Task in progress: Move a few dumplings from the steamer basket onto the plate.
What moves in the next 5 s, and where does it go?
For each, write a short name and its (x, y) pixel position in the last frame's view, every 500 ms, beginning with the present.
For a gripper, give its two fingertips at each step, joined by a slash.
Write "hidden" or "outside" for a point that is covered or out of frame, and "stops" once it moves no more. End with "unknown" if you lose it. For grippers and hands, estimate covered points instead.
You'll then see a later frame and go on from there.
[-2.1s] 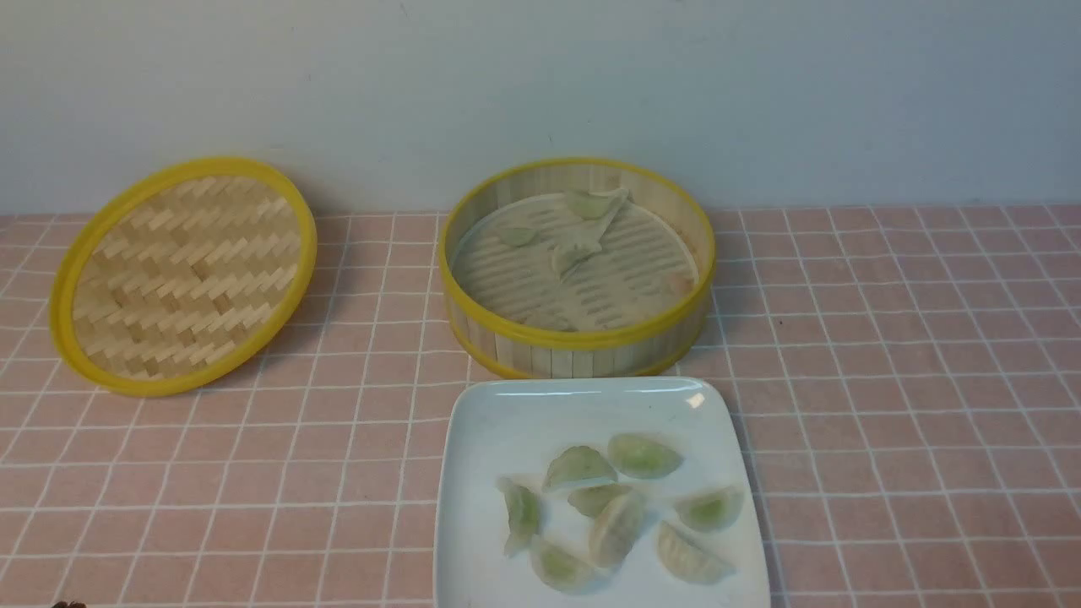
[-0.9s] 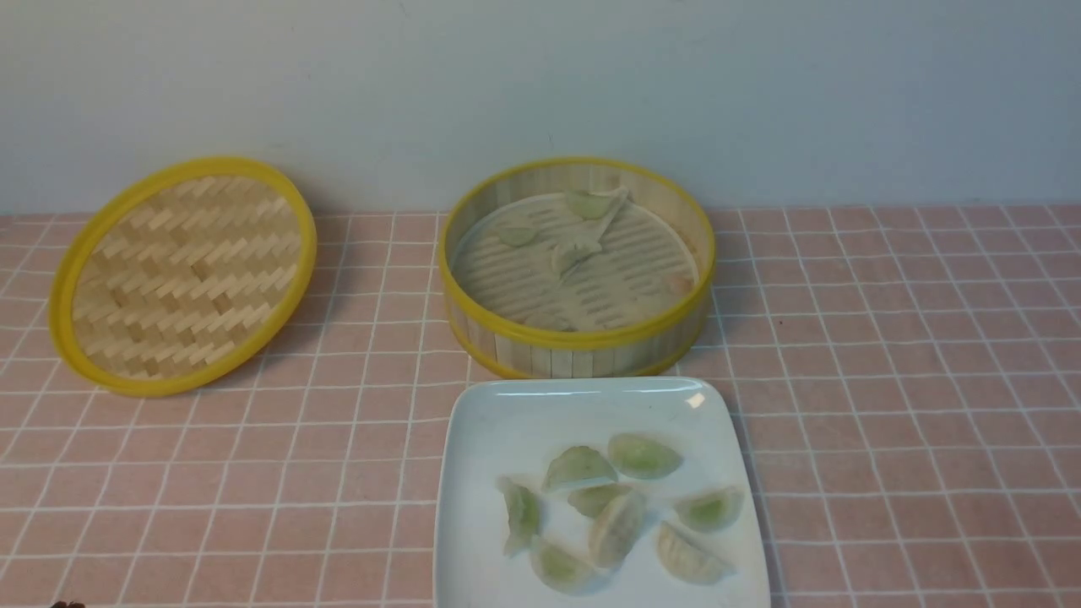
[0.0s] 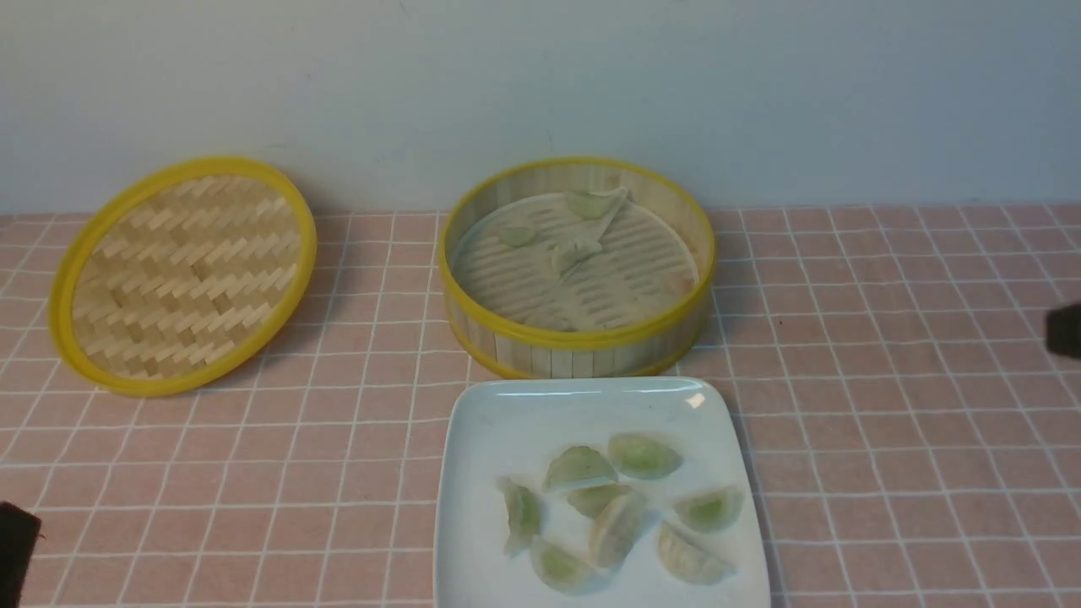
pinkish dumpling: (676, 285) (676, 285) (676, 285) (673, 289) (651, 250) (611, 259) (580, 445) (566, 532) stops
robot's left gripper: (28, 522)/(28, 522) outside (233, 496)/(233, 496) (230, 511)/(230, 511) (229, 513)/(229, 513) (230, 510)/(230, 510) (230, 497)/(230, 497) (231, 498)/(231, 498) (231, 512)/(231, 512) stops
robot's right gripper: (1064, 340)/(1064, 340) (788, 188)/(788, 188) (638, 203)/(652, 196) (650, 292)/(684, 271) (629, 261)/(644, 253) (583, 262)/(602, 256) (532, 467)/(578, 440) (587, 249)/(644, 230) (602, 332)/(657, 317) (633, 323)/(634, 322) (630, 247)/(631, 247)

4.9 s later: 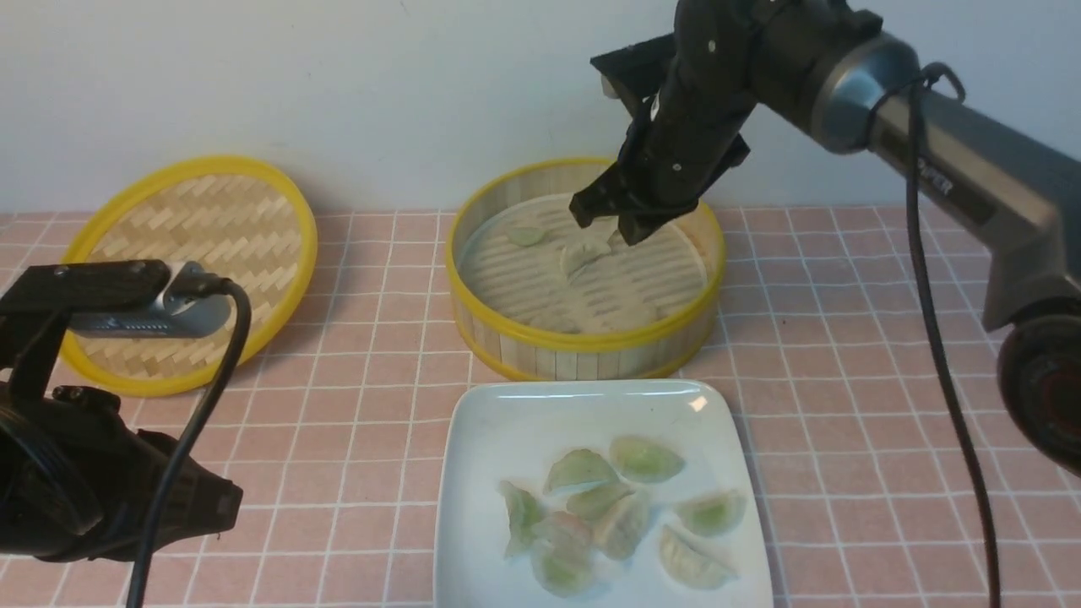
pinkish dumpling: (630, 319) (630, 319) (630, 319) (626, 390) (619, 508) (613, 603) stops
robot's left gripper: (231, 509)/(231, 509) (231, 509)/(231, 509) (231, 512)/(231, 512) (238, 488)/(238, 488) (304, 390)/(304, 390) (463, 273)/(463, 273) (587, 200)/(591, 202) (565, 252)/(592, 266) (563, 268)/(573, 274) (537, 206)/(547, 212) (467, 376)/(480, 382)
robot's right gripper: (631, 235)/(631, 235) (614, 313)/(657, 296) (619, 332)/(653, 318) (641, 244)/(685, 232) (668, 561)/(712, 539) (694, 544)/(749, 506) (868, 364)/(868, 364) (894, 363)/(894, 363) (901, 370)/(901, 370) (903, 373)/(903, 373) (906, 379)/(906, 379)

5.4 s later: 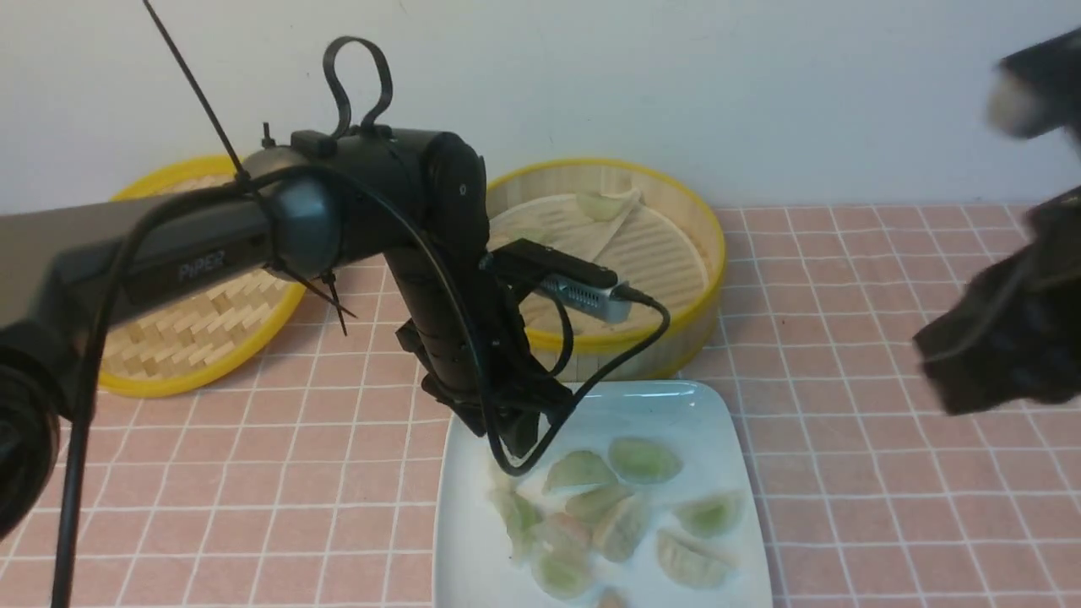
pale green dumpling: (503, 468) (493, 468) (484, 468) stops
robot's left gripper: (497, 430)/(526, 446) (503, 403)/(513, 409) (399, 294)/(399, 294) (129, 419)/(129, 419) (2, 448)/(2, 448) (38, 508)/(38, 508) outside stops
robot's right gripper: (937, 353)/(937, 353) outside outside outside outside outside outside outside outside outside outside

